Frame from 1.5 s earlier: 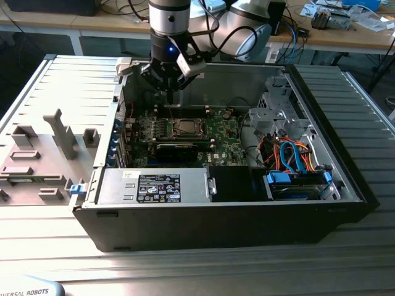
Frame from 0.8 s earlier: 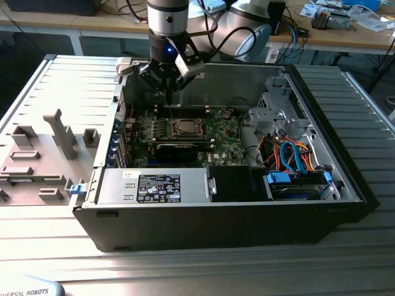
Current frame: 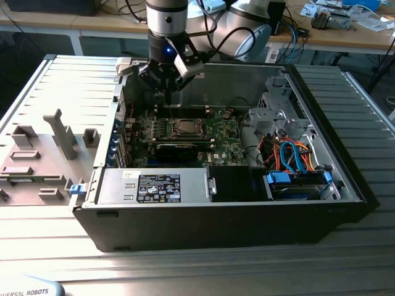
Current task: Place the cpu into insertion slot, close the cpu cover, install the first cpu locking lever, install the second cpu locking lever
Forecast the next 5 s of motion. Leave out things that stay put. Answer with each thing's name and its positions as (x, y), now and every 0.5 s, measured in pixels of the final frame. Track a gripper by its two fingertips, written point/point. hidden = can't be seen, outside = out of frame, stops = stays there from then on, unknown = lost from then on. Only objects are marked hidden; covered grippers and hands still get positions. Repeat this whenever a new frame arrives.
gripper: (168, 103)/(168, 103) (168, 104)/(168, 104) (166, 106)/(166, 106) (165, 106)/(165, 106) (164, 106)/(164, 106) (163, 106)/(163, 106) (162, 106)/(162, 106) stops

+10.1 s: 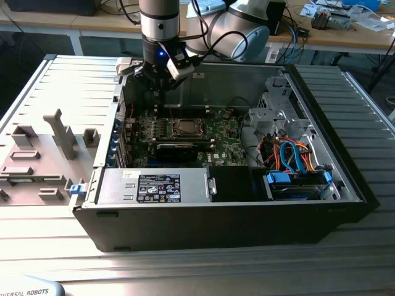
metal cpu locking lever: (171, 113) (171, 113) (171, 113) (171, 113) (172, 113) (172, 112) (174, 112) (178, 113) (182, 113) stops
gripper: (163, 102)/(162, 102) (163, 102)/(163, 102) (164, 102)/(163, 102) (165, 102)/(165, 102) (167, 102)/(166, 102) (169, 102)/(169, 102) (171, 102)/(170, 102) (172, 103)/(172, 103) (174, 103)/(174, 103) stops

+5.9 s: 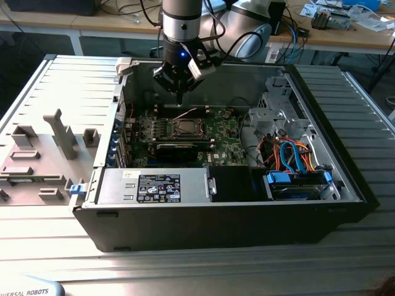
gripper: (179, 103)/(179, 103) (180, 103)/(180, 103) (181, 103)/(181, 103) (183, 103)/(183, 103) (184, 103)/(184, 103) (185, 103)/(185, 103) (187, 103)/(186, 103) (188, 103)/(188, 103) (190, 103)/(190, 103) stops

